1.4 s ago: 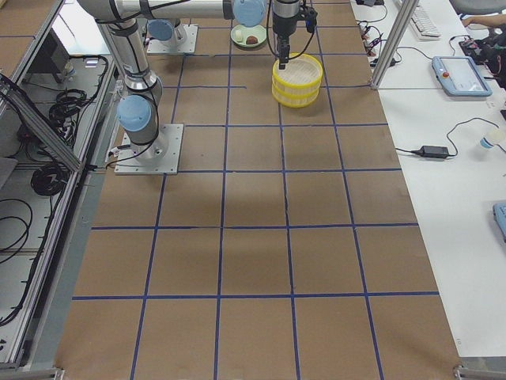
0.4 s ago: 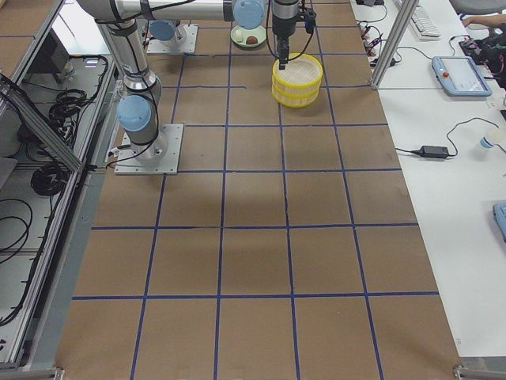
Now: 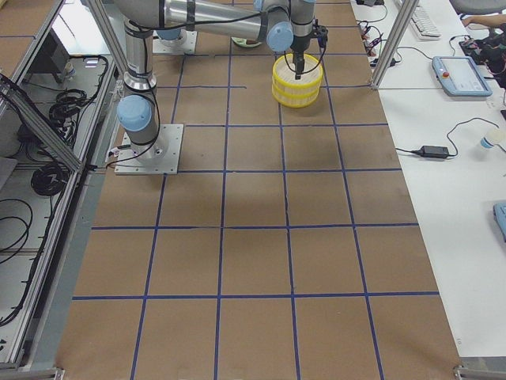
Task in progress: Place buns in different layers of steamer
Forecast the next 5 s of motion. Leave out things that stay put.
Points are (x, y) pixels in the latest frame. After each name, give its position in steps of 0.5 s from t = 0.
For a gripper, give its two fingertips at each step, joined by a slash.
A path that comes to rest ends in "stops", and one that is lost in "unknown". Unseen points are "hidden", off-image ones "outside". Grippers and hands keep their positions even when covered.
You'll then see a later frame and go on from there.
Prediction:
yellow-rimmed steamer layer: (297, 75) (297, 75) (297, 75) (297, 75) (297, 74) (298, 74) (301, 77) (302, 98) (302, 119) (297, 124) (296, 125)
robot's left gripper: outside outside/(239, 7) (229, 11)/(233, 21) (234, 16)/(237, 27) (239, 23)/(241, 33) (238, 25)/(240, 36) (237, 26)/(239, 36) (236, 27)/(237, 37) (235, 31)/(236, 35) (244, 22)/(244, 23) outside
robot's right gripper: (294, 62)/(297, 78) (298, 78)/(301, 92) (298, 84)/(300, 96) (298, 89)/(298, 94) (298, 89)/(298, 90) (298, 86)/(298, 88) (304, 93)/(304, 95) (308, 125)/(309, 126) (307, 138)/(307, 140) (303, 140)/(303, 142) (303, 140)/(303, 142)

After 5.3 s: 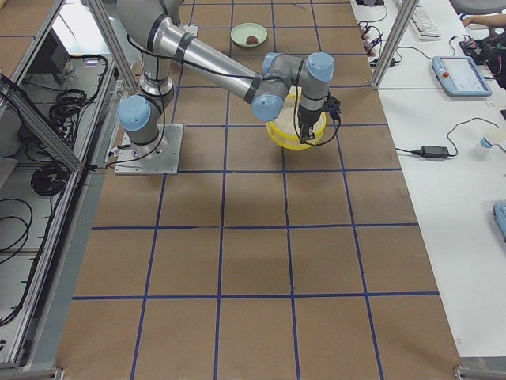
yellow-rimmed steamer layer: (296, 125) (296, 125) (296, 125) (297, 124) (298, 118) (299, 88) (299, 74) stops
robot's left gripper: outside (284, 18)/(284, 18) (290, 56)/(291, 56) (292, 61)/(292, 66) (292, 25)/(292, 35) outside/(271, 3) (257, 7)/(258, 15) (261, 20)/(261, 29) (255, 29)/(255, 38) (254, 33)/(254, 42) (253, 37)/(254, 41)
robot's right gripper: (303, 140)/(303, 142) (303, 140)/(303, 142) (302, 140)/(303, 142) (302, 140)/(303, 142) (303, 136)/(303, 138) (299, 102)/(299, 103) (293, 84)/(293, 85) (291, 85)/(291, 87) stops

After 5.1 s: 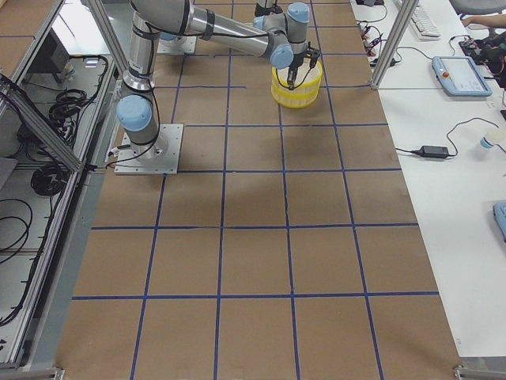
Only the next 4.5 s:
brown bun: hidden hidden hidden hidden hidden (295, 53) (299, 58) (304, 63) (307, 66) (307, 66)
robot's left gripper: (253, 37)/(254, 41) (255, 36)/(255, 37) (260, 23)/(260, 24) (273, 15)/(274, 16) (286, 25)/(286, 26) (297, 50)/(297, 51) (299, 44)/(299, 49) (286, 9)/(287, 15) outside outside
robot's right gripper: (291, 88)/(291, 89) (291, 86)/(290, 91) (295, 75)/(292, 89) (282, 59)/(281, 75) (266, 44)/(266, 61) (272, 47)/(273, 63) stops

